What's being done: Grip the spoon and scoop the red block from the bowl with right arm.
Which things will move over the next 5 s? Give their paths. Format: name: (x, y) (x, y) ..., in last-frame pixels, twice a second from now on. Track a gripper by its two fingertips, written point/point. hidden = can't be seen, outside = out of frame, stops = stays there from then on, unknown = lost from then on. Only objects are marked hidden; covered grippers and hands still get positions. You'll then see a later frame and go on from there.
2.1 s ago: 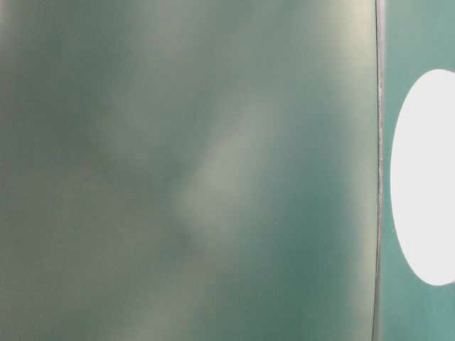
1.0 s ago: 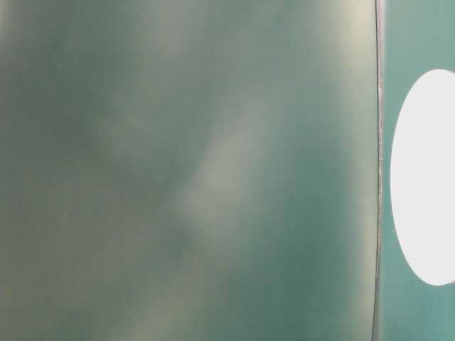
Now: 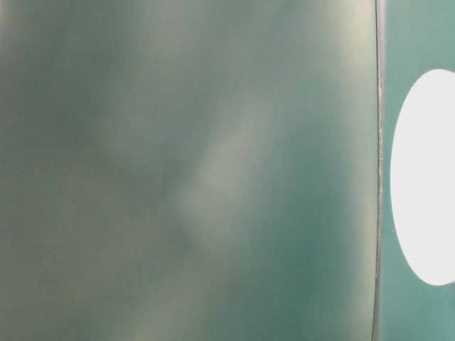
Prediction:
red plastic spoon: hidden hidden hidden hidden hidden hidden hidden hidden hidden (398, 17) (320, 37)

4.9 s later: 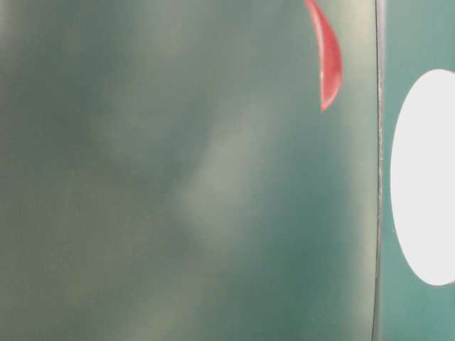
red plastic spoon: (321, 30) (317, 65) (368, 108) (394, 102) (413, 107) (424, 120) (424, 143) (419, 160) (415, 167) (409, 171) (404, 159)
small orange-red block: hidden hidden hidden hidden hidden hidden hidden hidden hidden (446, 237) (428, 225)
black robot gripper: outside (294, 40)/(298, 38) (342, 87)/(345, 85) (370, 89)/(372, 87) (394, 97)/(396, 95) (409, 112)/(409, 110) (410, 136)/(409, 133) (404, 152)/(403, 150) (400, 158)/(399, 156) (394, 160)/(394, 158) (389, 142)/(391, 139)

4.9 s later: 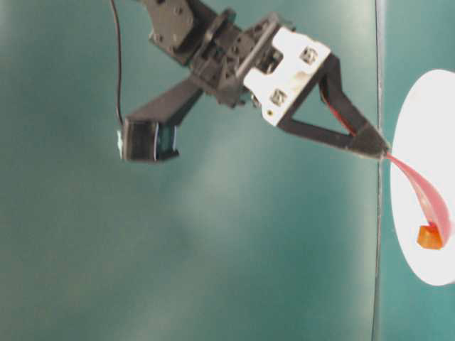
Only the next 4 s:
red plastic spoon: (403, 170) (407, 125) (408, 112) (364, 125) (313, 133) (268, 131) (288, 124) (295, 122) (297, 121)
small orange-red block: (430, 237) (422, 189) (416, 178) (366, 194) (310, 205) (265, 203) (289, 197) (297, 195) (299, 194)
black robot gripper: (387, 154)/(389, 151) (393, 106)/(397, 104) (397, 93)/(400, 90) (356, 104)/(358, 102) (303, 112)/(307, 111) (257, 110)/(262, 110) (276, 104)/(280, 103) (282, 102)/(286, 101) (283, 102)/(288, 100)

